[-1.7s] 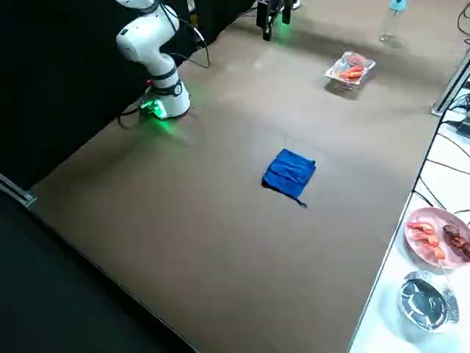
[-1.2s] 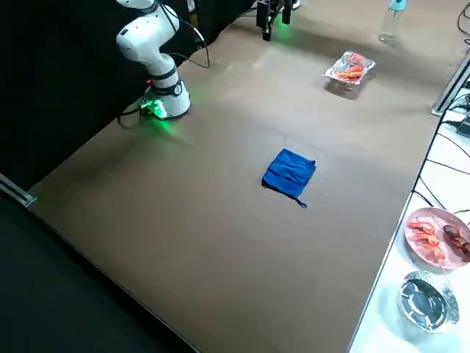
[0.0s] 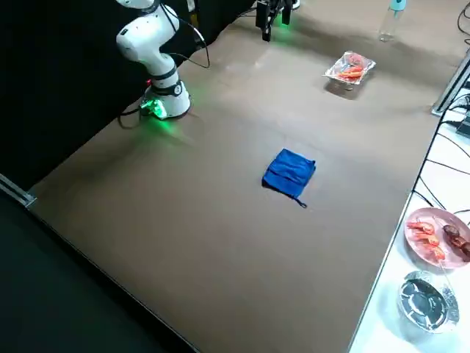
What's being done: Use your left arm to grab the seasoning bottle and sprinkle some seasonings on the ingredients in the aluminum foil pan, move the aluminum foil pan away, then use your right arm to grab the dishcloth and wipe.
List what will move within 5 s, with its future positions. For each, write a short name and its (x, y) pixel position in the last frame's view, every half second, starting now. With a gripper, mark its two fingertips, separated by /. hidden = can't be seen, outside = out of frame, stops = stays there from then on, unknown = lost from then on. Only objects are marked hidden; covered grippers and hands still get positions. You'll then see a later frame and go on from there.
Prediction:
robot's left gripper: outside outside outside (411, 2)/outside (406, 13)/(389, 8) (403, 15)/(388, 11) (400, 16)/(387, 12) (396, 17)/(388, 14) (394, 16)/(390, 15) (399, 11)/(394, 10) outside

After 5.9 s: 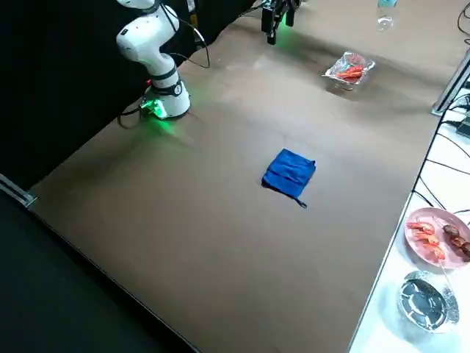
clear seasoning bottle with blue cap: (386, 10) (382, 16) (377, 20) (375, 21) (377, 20) (376, 17) (374, 11) hidden hidden hidden (399, 3)
robot's left gripper: outside (388, 6)/(383, 6) (383, 10)/(378, 9) (381, 10)/(377, 9) (383, 6)/(379, 5) (383, 6)/(379, 5) outside outside outside outside outside

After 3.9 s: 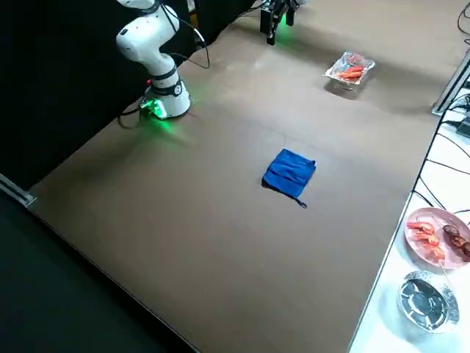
clear seasoning bottle with blue cap: hidden hidden (400, 2) (395, 9) (390, 16) stops
robot's left gripper: outside outside outside (401, 8)/(397, 7) (394, 15)/(391, 14) (394, 16)/(390, 15) (402, 15)/(389, 10) outside outside (379, 5)/outside (369, 24)/(369, 14)

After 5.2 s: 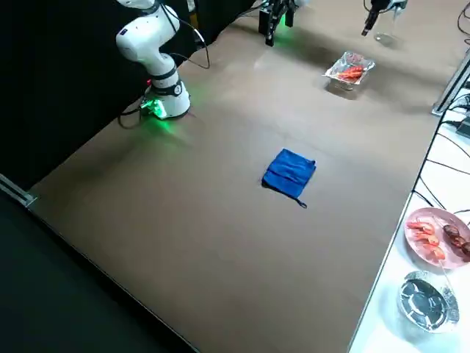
rectangular foil pan with shrimp: (350, 70) (350, 70) (350, 70) (349, 69) (346, 65) (344, 61) (328, 55) (302, 47) (288, 48) (281, 51) (281, 51)
robot's left gripper: (363, 37)/(366, 27) (361, 54)/(365, 45) (356, 62)/(360, 54) (357, 59)/(357, 59) (359, 58)/(359, 58) (356, 52)/(356, 52) (340, 40)/(341, 40) (313, 31)/(313, 31) (302, 33)/(302, 32) (294, 35)/(295, 35) (296, 39)/(301, 32)
robot's right gripper: (270, 44)/(287, 27) (270, 44)/(288, 27) (270, 44)/(288, 27) (270, 44)/(288, 27) (271, 44)/(288, 27) (271, 44)/(288, 27) (271, 44)/(288, 27) (272, 43)/(288, 26) (280, 66)/(297, 49) (292, 122)/(306, 105) (294, 147)/(304, 129)

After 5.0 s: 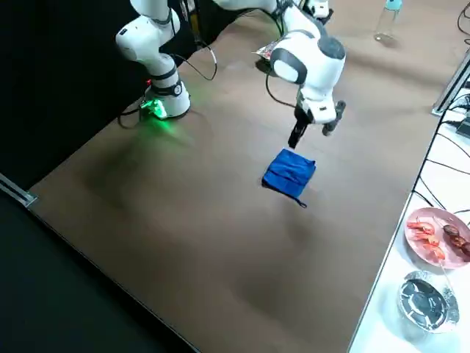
blue dishcloth: (289, 174) (289, 174) (289, 174) (289, 174) (292, 168) (297, 159) (306, 130) (316, 97) (324, 69) (323, 77) (328, 79)
robot's left gripper: (296, 39)/(301, 32) (342, 24)/(347, 16) (365, 12)/(373, 3) outside outside outside outside stops
robot's right gripper: (294, 147)/(304, 129) (290, 164)/(299, 146) (290, 173)/(299, 156) (290, 178)/(296, 165) (294, 172)/(295, 170) (298, 159)/(299, 157) (319, 113)/(320, 111) (329, 76)/(330, 75) (327, 62)/(328, 61) (326, 71)/(327, 70) (329, 78)/(330, 77)

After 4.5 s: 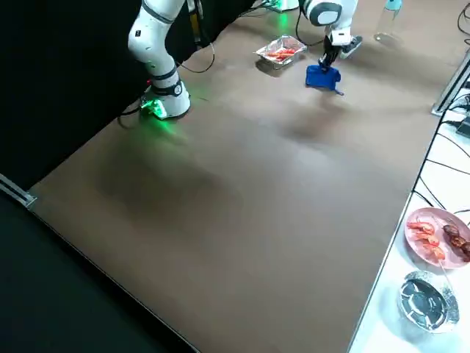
blue dishcloth: (323, 77) (327, 79) (332, 81) (335, 83) (330, 94) (329, 85) (328, 78) (322, 87) (319, 91) (322, 80) (326, 73)
robot's right gripper: (326, 70)/(327, 69) (329, 78)/(330, 77) (338, 73)/(339, 72) (338, 79)/(339, 78) (331, 93)/(332, 92) (333, 84)/(334, 83) (333, 72)/(334, 71) (325, 78)/(326, 77) (322, 92)/(323, 91) (330, 84)/(331, 83) (328, 70)/(329, 69)

